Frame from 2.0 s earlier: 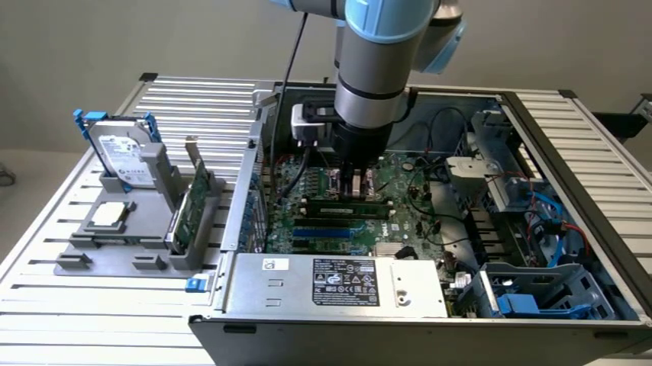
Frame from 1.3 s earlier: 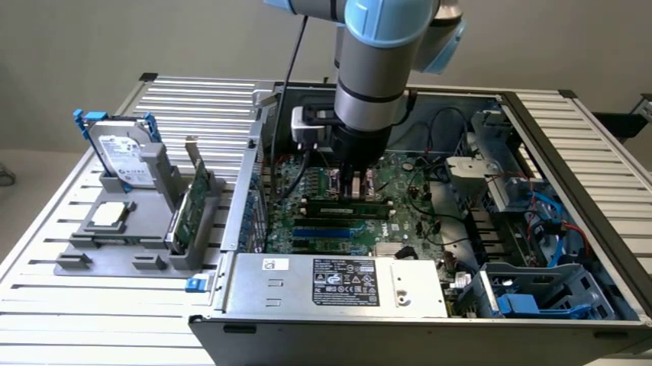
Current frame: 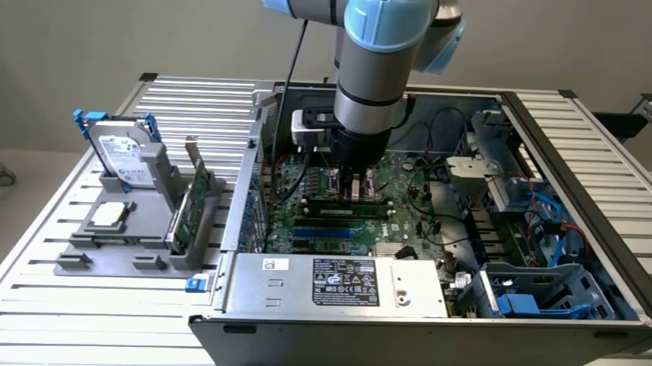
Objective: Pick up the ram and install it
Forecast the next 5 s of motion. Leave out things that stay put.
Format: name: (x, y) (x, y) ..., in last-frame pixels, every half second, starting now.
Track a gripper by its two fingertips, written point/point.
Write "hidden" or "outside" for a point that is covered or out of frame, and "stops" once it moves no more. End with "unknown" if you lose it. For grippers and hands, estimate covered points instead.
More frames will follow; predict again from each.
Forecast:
gripper: (343, 203)/(343, 203) (343, 203)/(343, 203) (343, 199)/(343, 199) (345, 195)/(345, 195) (351, 192)/(351, 193) stops

